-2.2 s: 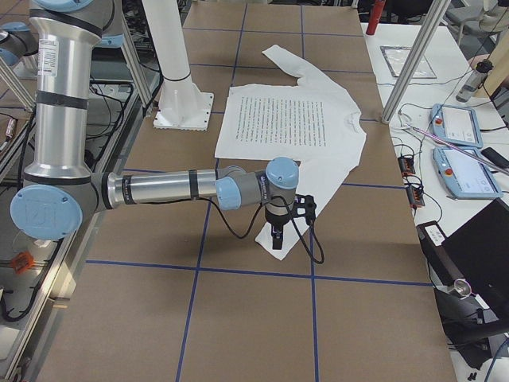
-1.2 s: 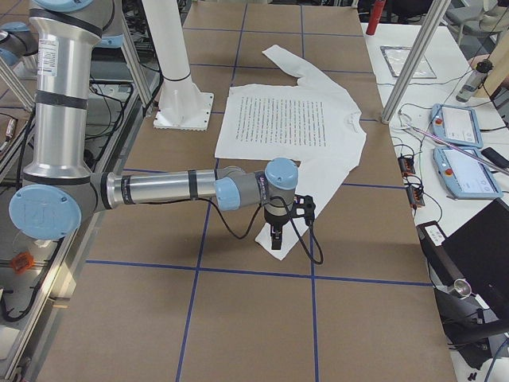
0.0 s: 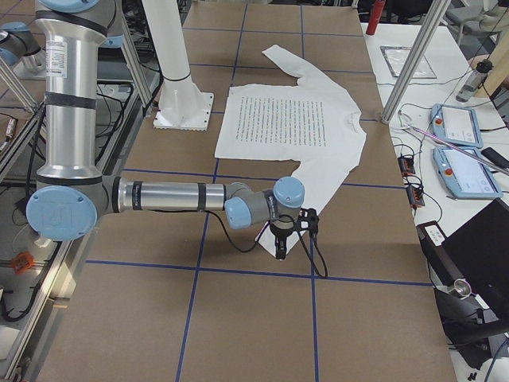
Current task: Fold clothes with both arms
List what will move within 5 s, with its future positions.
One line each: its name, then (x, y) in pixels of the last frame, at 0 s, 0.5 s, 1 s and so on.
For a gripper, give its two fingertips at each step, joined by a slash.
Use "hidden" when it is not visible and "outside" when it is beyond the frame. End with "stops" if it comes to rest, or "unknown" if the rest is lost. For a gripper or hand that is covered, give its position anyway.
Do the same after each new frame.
white long-sleeved printed shirt: (304, 133) (304, 133) (304, 133) (304, 133) (304, 133) (304, 133) (303, 130) (301, 128) (298, 123) (296, 119) (295, 119)
robot's right gripper: (280, 233)/(280, 257) (287, 237)/(286, 261) (287, 239)/(285, 262) (284, 242)/(282, 263) (282, 251)/(281, 259) (284, 242)/(284, 242) (294, 196)/(293, 197) (310, 128)/(310, 128) (305, 82)/(305, 82) (292, 82)/(292, 83) (292, 81)/(292, 81)

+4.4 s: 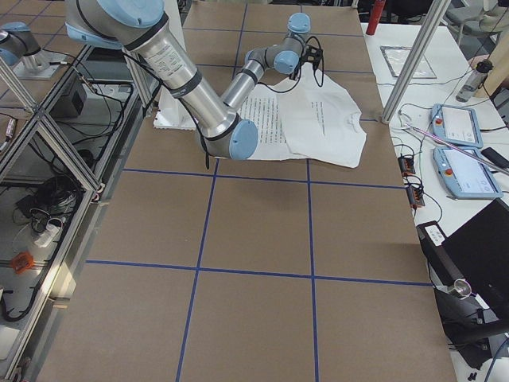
robot's left gripper: outside outside outside outside (282, 7)/(279, 10) (285, 24)/(283, 28) (284, 40)/(284, 45) (282, 43)/(282, 48) (279, 43)/(279, 48) (277, 45)/(276, 50) (275, 46)/(275, 49)
robot's right gripper: (292, 81)/(292, 81) (293, 82)/(293, 83) (292, 79)/(292, 80) (294, 74)/(292, 82) (298, 74)/(293, 89) (298, 101)/(291, 117) (297, 133)/(292, 149) (297, 146)/(293, 163) stops

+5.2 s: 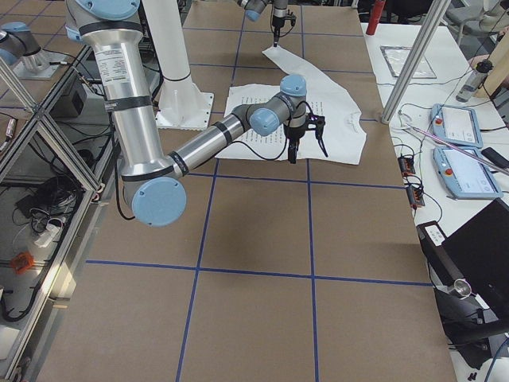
robot's left gripper: (275, 47)/(275, 48) (274, 44)/(274, 44) (285, 49)/(286, 49) (299, 64)/(299, 64) (301, 99)/(301, 99) (292, 120)/(292, 120) (287, 128)/(288, 128) (279, 117)/(284, 117) (267, 81)/(269, 80) (268, 65)/(268, 64) (268, 63)/(269, 63)
robot's right gripper: (297, 145)/(293, 163) (297, 148)/(294, 166) (297, 162)/(294, 180) (295, 170)/(293, 190) (292, 173)/(290, 194) (290, 176)/(288, 196) (291, 176)/(288, 196) (287, 163)/(283, 183) (270, 136)/(260, 153) (248, 130)/(235, 143) (232, 140)/(219, 151)

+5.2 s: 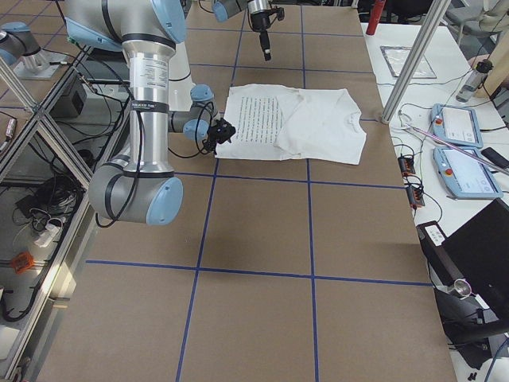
robot's left gripper: (268, 62)/(269, 61) (268, 61)/(269, 60) (267, 59)/(268, 59) (267, 59)/(268, 58) (267, 59)/(268, 59) (254, 66)/(256, 67) (236, 75)/(239, 80) (230, 83)/(232, 88) (229, 86)/(231, 91) stops
robot's right gripper: (229, 143)/(216, 154) (227, 149)/(214, 159) (225, 150)/(214, 159) (222, 152)/(215, 158) (219, 154)/(218, 154) (216, 151)/(215, 151) stops

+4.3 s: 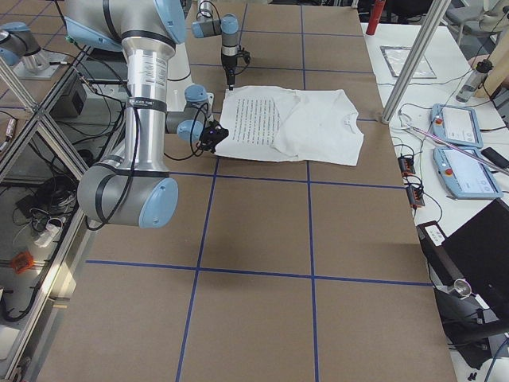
robot's left gripper: (229, 86)/(231, 91) (229, 87)/(230, 92) (229, 88)/(230, 92) (229, 89)/(230, 93) (230, 91)/(230, 91) (233, 84)/(233, 84) (230, 74)/(230, 74) (225, 63)/(225, 63) (228, 56)/(228, 56) (245, 62)/(245, 62) (276, 69)/(276, 69)
robot's right gripper: (214, 152)/(213, 153) (214, 152)/(213, 153) (214, 152)/(213, 153) (214, 152)/(213, 153) (214, 152)/(213, 152) (213, 153)/(213, 154) (209, 150)/(209, 150) (209, 139)/(208, 139) (215, 129)/(214, 129) (242, 138)/(242, 138) (279, 140)/(279, 140)

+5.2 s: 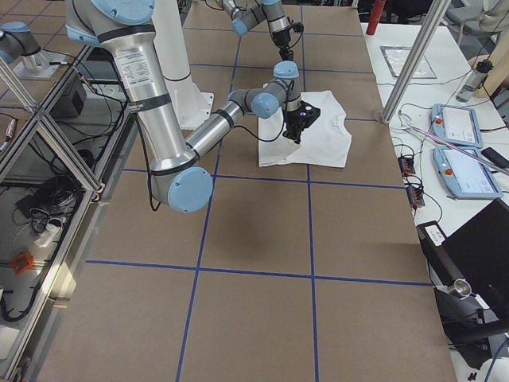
white long-sleeved printed shirt: (304, 127) (308, 128) (312, 129) stops
robot's left gripper: (291, 72)/(291, 72) (310, 78)/(310, 78) (318, 84)/(318, 84) (324, 78)/(324, 78) (325, 74)/(325, 74) (324, 75)/(325, 75) (323, 74)/(326, 75) (320, 73)/(323, 74) (317, 73)/(319, 74) stops
robot's right gripper: (298, 143)/(298, 143) (328, 148)/(327, 148) (338, 157)/(338, 157) (340, 158)/(340, 158) (341, 158)/(340, 159) (344, 154)/(342, 156) (346, 147)/(340, 152) (316, 151)/(308, 159) (297, 154)/(287, 162) (290, 159)/(281, 166) (288, 162)/(282, 166)

